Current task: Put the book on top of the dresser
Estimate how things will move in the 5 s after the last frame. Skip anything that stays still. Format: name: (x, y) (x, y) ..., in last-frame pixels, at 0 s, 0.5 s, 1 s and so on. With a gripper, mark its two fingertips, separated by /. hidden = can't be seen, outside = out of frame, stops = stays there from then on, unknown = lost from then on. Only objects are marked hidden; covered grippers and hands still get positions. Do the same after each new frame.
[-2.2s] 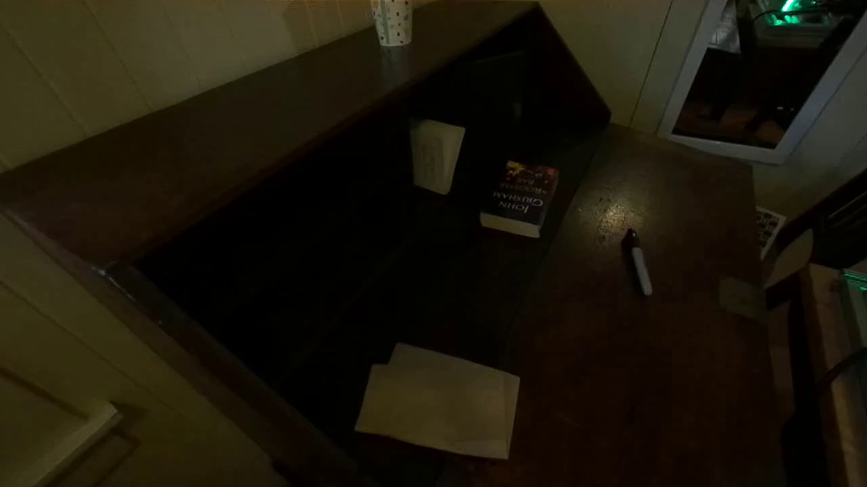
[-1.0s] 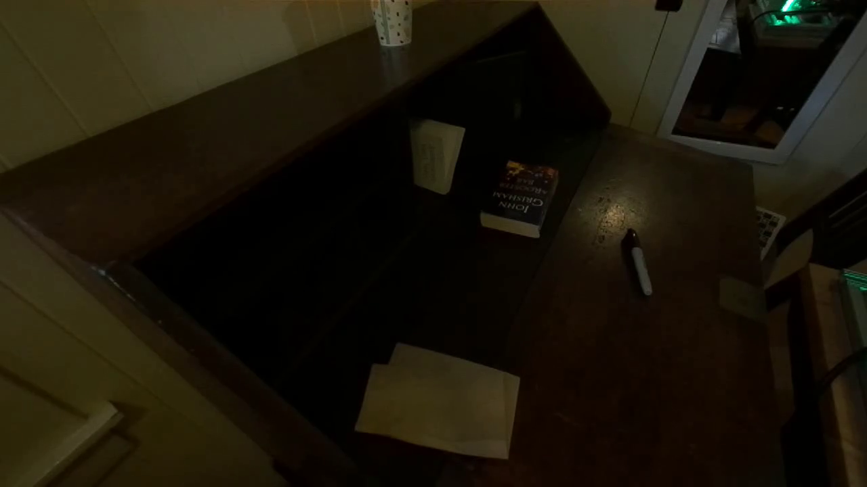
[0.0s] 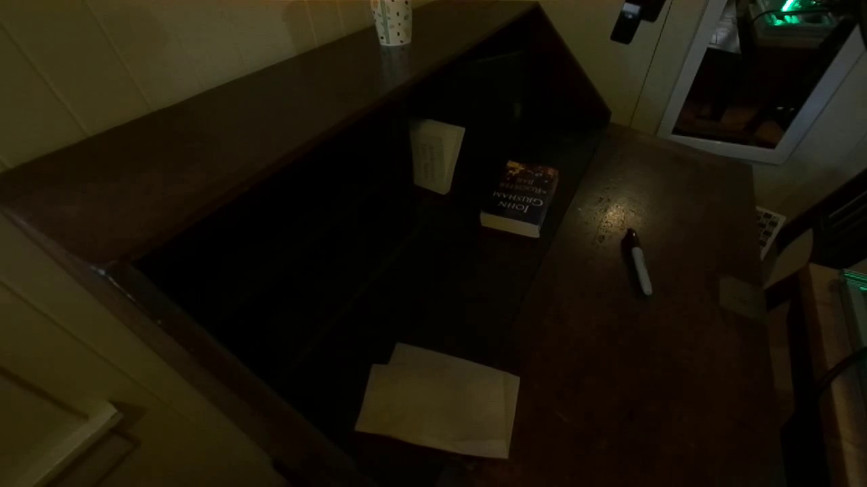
gripper: (646, 17)/(621, 37) (646, 17)/(621, 37) (646, 17)/(621, 37) (646, 17)/(621, 37) (646, 17)/(621, 37) (646, 17)/(621, 37) (646, 17)/(621, 37) (646, 17)/(621, 37) (647, 21)/(622, 42) (631, 37)/(605, 59) (589, 61)/(562, 83)

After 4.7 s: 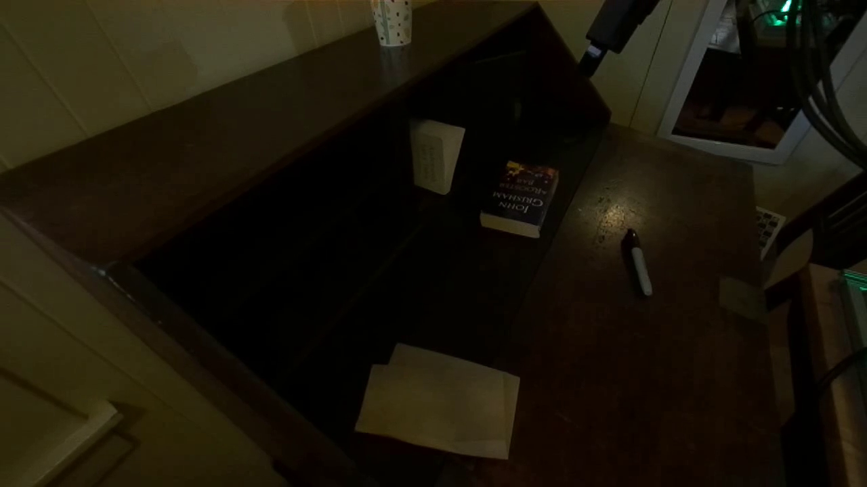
gripper: (613, 47)/(586, 69) (572, 71)/(546, 93) (550, 92)/(524, 112) (551, 95)/(524, 116) (542, 122)/(513, 141) (520, 138)/(490, 156) (506, 147)/(477, 165) (495, 152)/(468, 169) (485, 153)/(458, 170) (473, 158)/(447, 175) (467, 155)/(441, 172)

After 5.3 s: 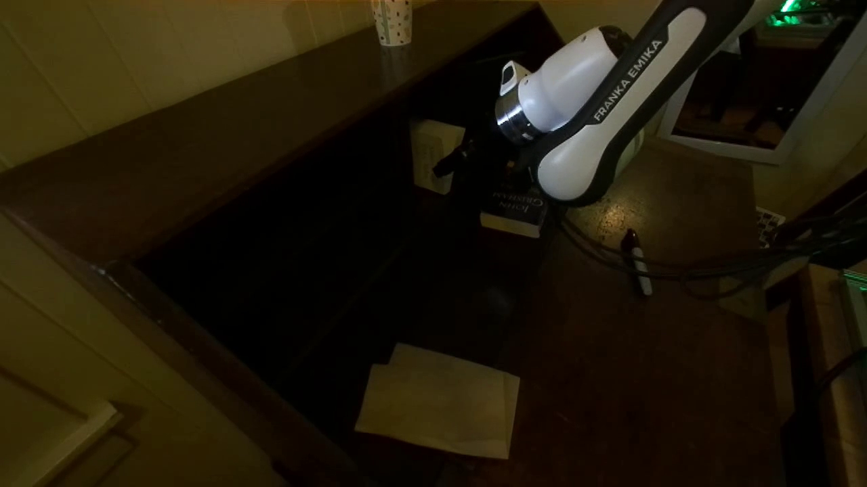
white paperback book: (423, 154) (423, 154) (422, 154) (421, 154) (420, 154) (419, 154) (419, 154) (424, 150) (436, 145) (448, 144) (460, 147)
gripper: (463, 155)/(437, 172) (455, 152)/(429, 169) (449, 149)/(422, 166) (447, 152)/(420, 168) (444, 154)/(421, 167) (435, 159)/(425, 164) (433, 160)/(426, 163) (440, 156)/(433, 159) (465, 146)/(458, 150) (475, 142)/(468, 147) (486, 145)/(480, 150)

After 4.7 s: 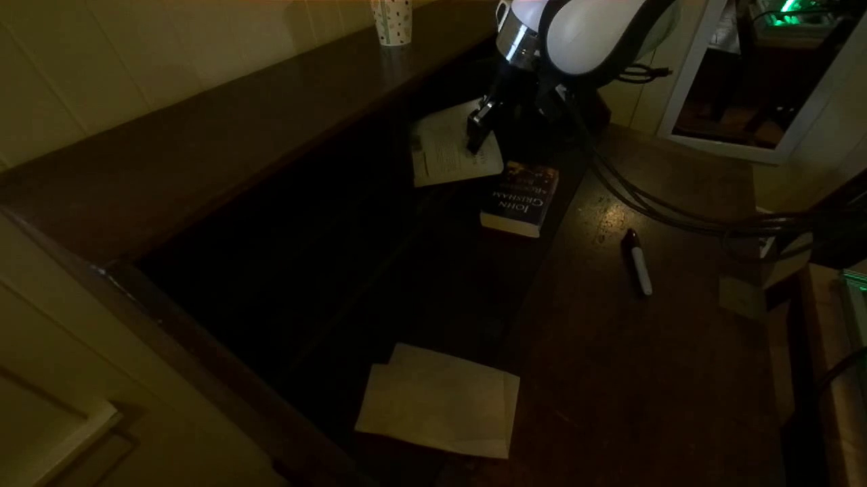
white paperback book: (452, 145) (469, 150) (495, 150) (506, 128) (517, 107) (525, 83) (524, 50) (518, 18) (497, 1) (461, 5) (425, 8)
gripper: (479, 143)/(473, 149) (496, 146)/(491, 152) (527, 146)/(522, 153) (545, 124)/(542, 132) (556, 97)/(553, 107) (567, 65)/(564, 77) (573, 32)/(569, 43) outside outside outside outside

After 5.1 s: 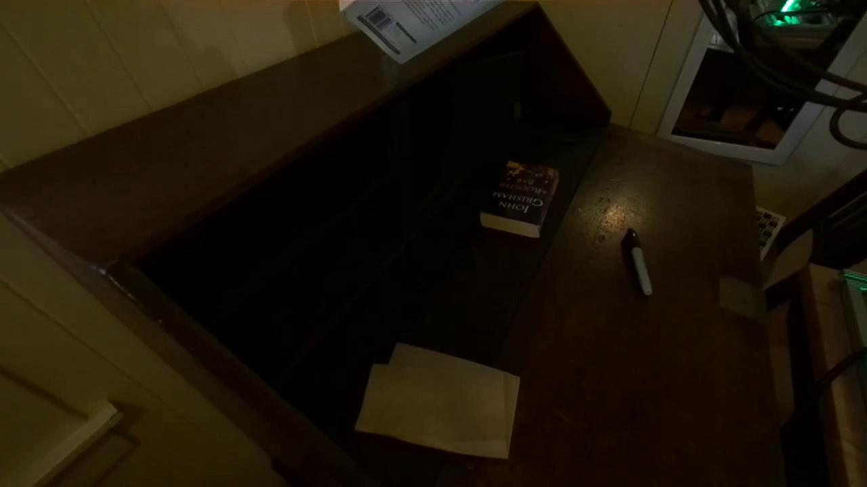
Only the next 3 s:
white paperback book: (416, 9) (389, 17) (363, 26) (357, 49) (358, 58) stops
gripper: outside outside/(432, 6) (401, 10)/(401, 24) (388, 14)/(388, 37) (383, 6)/(378, 51) outside/(359, 24) outside

